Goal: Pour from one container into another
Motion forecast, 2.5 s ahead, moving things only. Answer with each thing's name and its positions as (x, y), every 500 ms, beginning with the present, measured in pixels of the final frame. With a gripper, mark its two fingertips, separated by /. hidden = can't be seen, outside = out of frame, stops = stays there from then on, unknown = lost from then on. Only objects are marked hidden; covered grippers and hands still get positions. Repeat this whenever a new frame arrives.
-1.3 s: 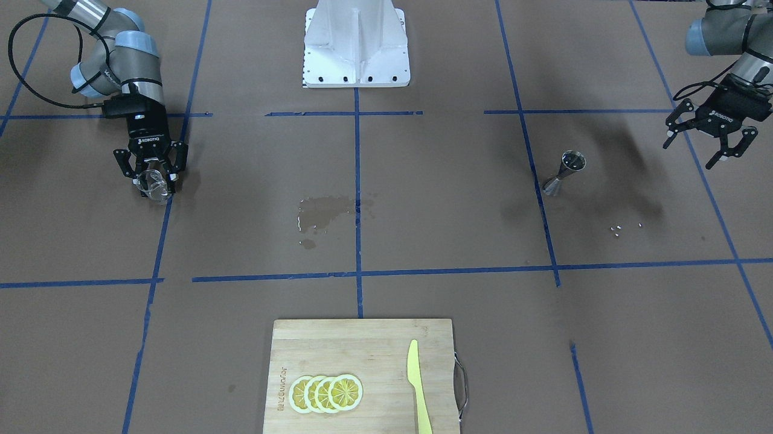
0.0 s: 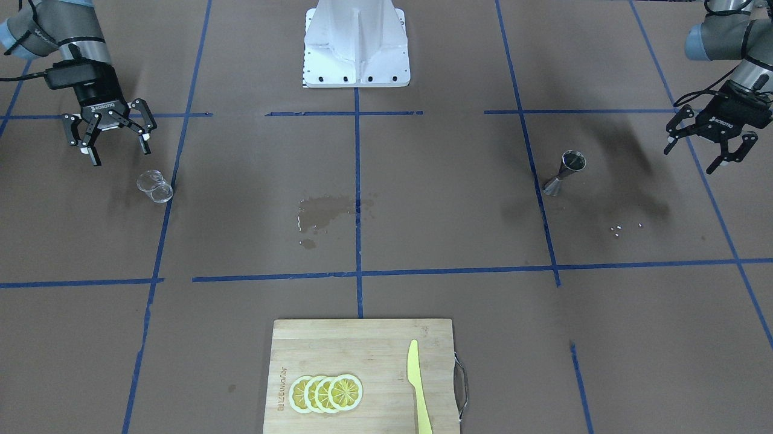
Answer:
robot's left gripper: (706, 173)/(666, 155) (714, 174)/(674, 158) (735, 171)/(695, 155) (770, 156)/(727, 139) outside outside
robot's right gripper: (146, 156)/(99, 168) (56, 167)/(7, 180) outside outside outside outside

